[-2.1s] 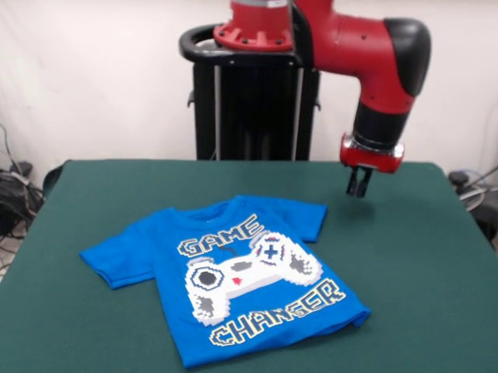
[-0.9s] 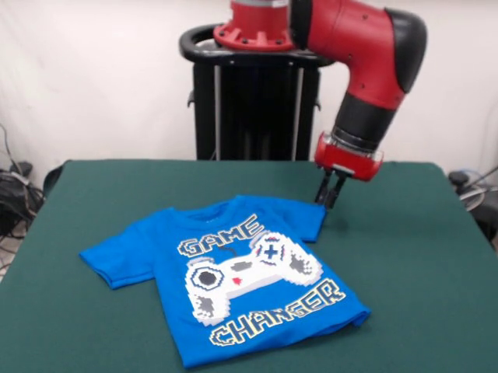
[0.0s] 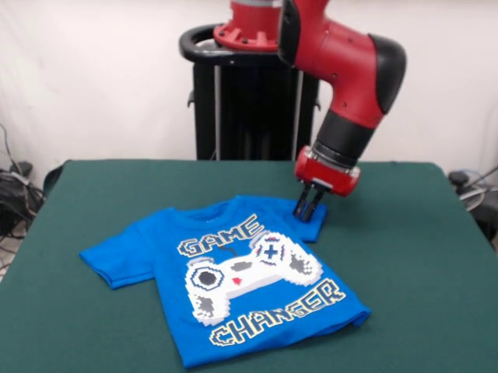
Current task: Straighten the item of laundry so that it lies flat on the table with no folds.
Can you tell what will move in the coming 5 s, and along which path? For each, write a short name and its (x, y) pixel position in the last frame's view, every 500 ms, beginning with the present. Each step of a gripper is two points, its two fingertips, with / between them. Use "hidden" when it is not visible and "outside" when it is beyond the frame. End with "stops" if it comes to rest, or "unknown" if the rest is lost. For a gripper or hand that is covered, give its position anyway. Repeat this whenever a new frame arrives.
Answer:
blue printed T-shirt: (235, 273) (235, 273) (235, 273) (236, 273) (243, 271) (256, 262) (270, 255) (291, 247) (306, 241) (310, 239) (311, 239)
gripper: (302, 216)/(302, 216) (296, 219)/(296, 219) (297, 219)/(297, 219) (302, 218)/(302, 218) (316, 215)/(316, 215) (339, 208)/(339, 208) (353, 206)/(353, 206) (375, 201)/(375, 201) (394, 194)/(394, 194) (397, 193)/(397, 193) (396, 174)/(396, 174)

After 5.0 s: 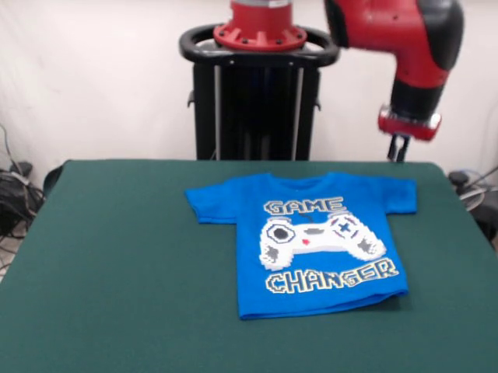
gripper: (396, 172)/(396, 172) (399, 134)/(399, 134) (380, 160)/(380, 160) (368, 156)/(368, 156) (345, 133)/(345, 133) (284, 139)/(284, 139) (246, 158)/(246, 158) (251, 163)/(251, 163) (266, 172)/(266, 172) (273, 178)/(273, 178) (276, 179)/(276, 179)

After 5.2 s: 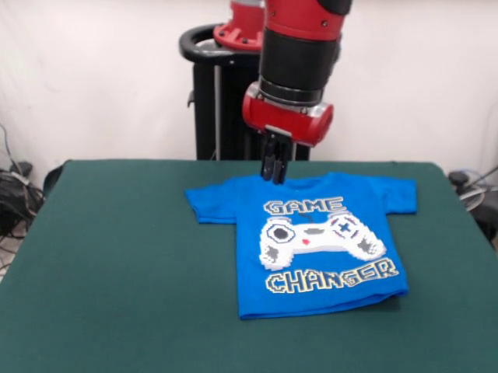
gripper: (273, 180)/(273, 180) (267, 190)/(267, 190) (270, 193)/(270, 193) (268, 180)/(268, 180) (259, 183)/(259, 183) (241, 199)/(241, 199) (234, 191)/(234, 191) (243, 188)/(243, 188) (262, 195)/(262, 195) stops

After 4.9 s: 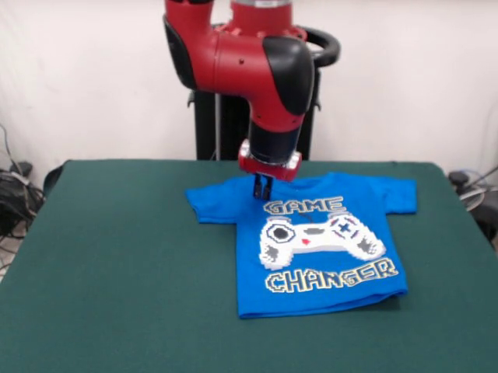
blue printed T-shirt: (310, 239) (304, 235) (292, 226) (287, 220) (282, 217) (275, 212) (262, 203) (258, 200) stops
gripper: (263, 196)/(263, 196) (257, 191)/(257, 191) (248, 183)/(248, 183) (243, 176)/(243, 176) (242, 175)/(242, 175) (237, 172)/(237, 172) (216, 162)/(216, 162) (208, 156)/(208, 156) (212, 141)/(212, 141) (225, 127)/(225, 127) (221, 169)/(221, 169)

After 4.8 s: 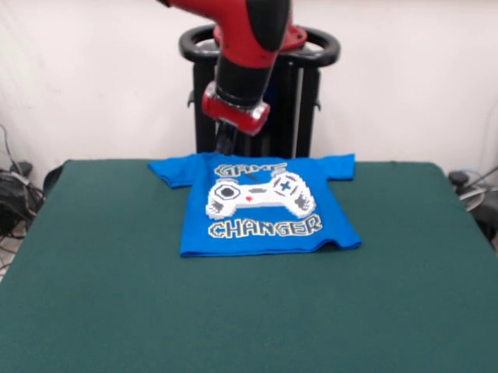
gripper: (224, 151)/(224, 151) (221, 183)/(221, 183) (231, 190)/(231, 190) (243, 206)/(243, 206) (256, 223)/(256, 223) (262, 228)/(262, 228) (263, 230)/(263, 230) stops

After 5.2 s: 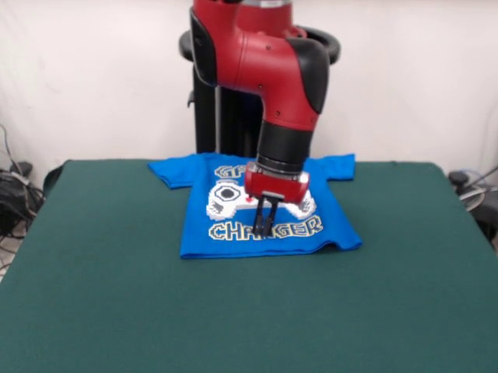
blue printed T-shirt: (258, 202) (258, 202) (258, 202) (258, 202) (259, 204) (259, 213) (260, 240) (260, 257) stops
gripper: (262, 233)/(262, 233) (262, 233)/(262, 233) (262, 233)/(262, 233) (262, 233)/(262, 233) (262, 235)/(262, 235) (264, 243)/(264, 243) (263, 276)/(263, 276) (260, 303)/(260, 303) (264, 247)/(264, 247) (271, 229)/(271, 229) (270, 224)/(270, 224)

